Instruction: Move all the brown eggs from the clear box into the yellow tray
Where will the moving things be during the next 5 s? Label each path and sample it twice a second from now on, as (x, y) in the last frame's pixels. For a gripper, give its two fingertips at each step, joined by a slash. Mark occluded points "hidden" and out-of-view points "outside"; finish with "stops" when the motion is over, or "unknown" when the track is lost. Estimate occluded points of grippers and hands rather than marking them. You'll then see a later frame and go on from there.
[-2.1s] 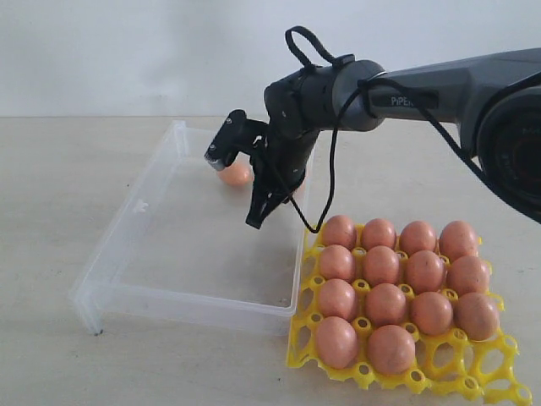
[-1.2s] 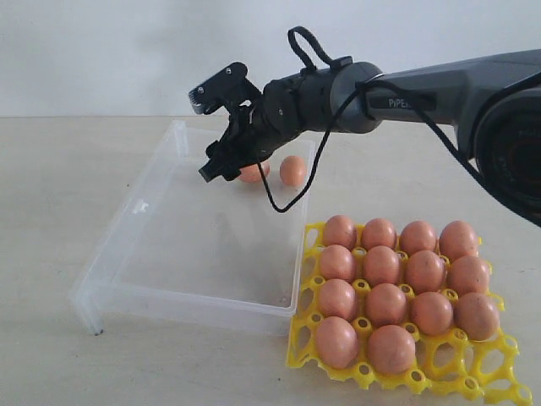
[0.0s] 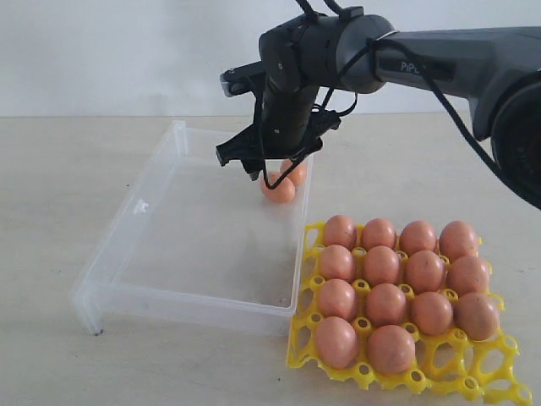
brown egg: (278, 188) (281, 189) (287, 200) (281, 200) (270, 155) (446, 85) (469, 192) (435, 327) (437, 319) (438, 315) (439, 353)
robot's right gripper: (254, 174)/(293, 160) (259, 190)/(293, 167) (268, 211)/(285, 177) (267, 217)/(282, 193) (215, 164)/(243, 150) (443, 66)/(490, 73) (438, 193)/(454, 193) (409, 316)/(436, 302) (412, 310)/(440, 297) (416, 304)/(445, 293) (409, 296)/(444, 286)

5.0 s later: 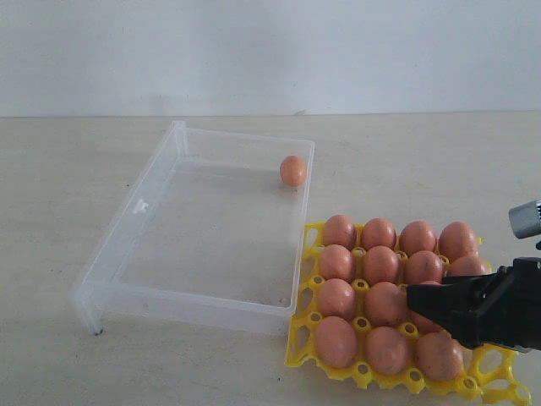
robot's right gripper: (409, 296)/(444, 286) (394, 265)/(420, 257) (302, 84)/(318, 76) (279, 102)/(279, 102) (285, 80)/(285, 80) (286, 144)/(286, 144) (260, 128)/(261, 127) (253, 117)/(253, 117) (286, 165)/(287, 165) (263, 150)/(263, 150) (263, 170)/(263, 170)

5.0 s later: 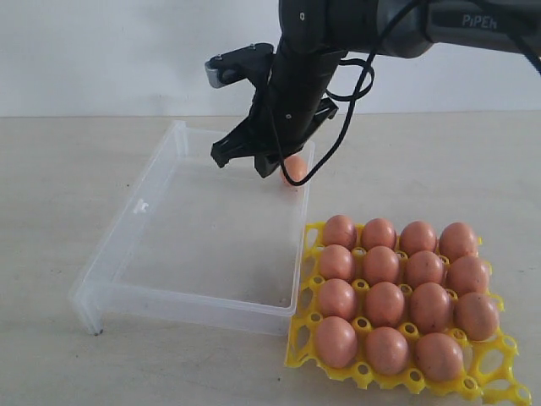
brown egg: (292, 171) (292, 171) (292, 171) (294, 173) (298, 176) (298, 176) (278, 166) (237, 172) (220, 170) (378, 145) hidden
clear plastic box: (207, 227) (207, 227) (207, 227) (207, 227) (216, 219) stops
robot's right gripper: (263, 170)/(263, 170) (244, 151)/(276, 137) (256, 162)/(288, 149) (272, 170)/(303, 157) (283, 181)/(313, 169) (284, 182)/(311, 171) (260, 167)/(289, 158) (221, 188)/(249, 180) (196, 168)/(222, 152) (258, 192)/(285, 169) outside

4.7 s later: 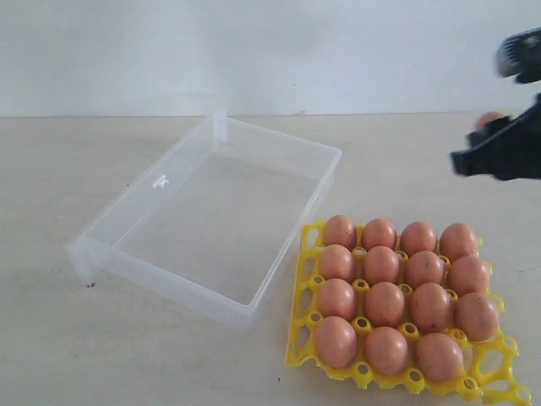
brown egg: (495, 137) hidden (465, 20) (462, 137) (455, 231) (473, 290) (490, 329) (491, 339) (485, 338) (488, 360) (491, 366)
robot's right gripper: (474, 136)/(521, 123) outside outside (446, 125)/(462, 131) (435, 240)/(451, 242) (462, 303)/(491, 289) (483, 329)/(516, 314) (472, 343)/(502, 329) (466, 343)/(496, 329) (463, 344)/(499, 326) (465, 276)/(472, 273)

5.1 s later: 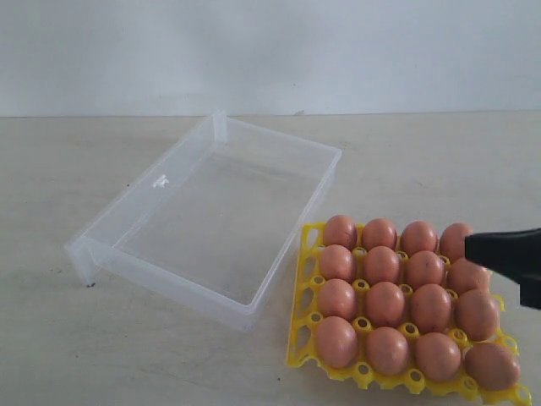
robot's right gripper: (470, 248)/(471, 247) outside outside outside outside outside outside outside stops

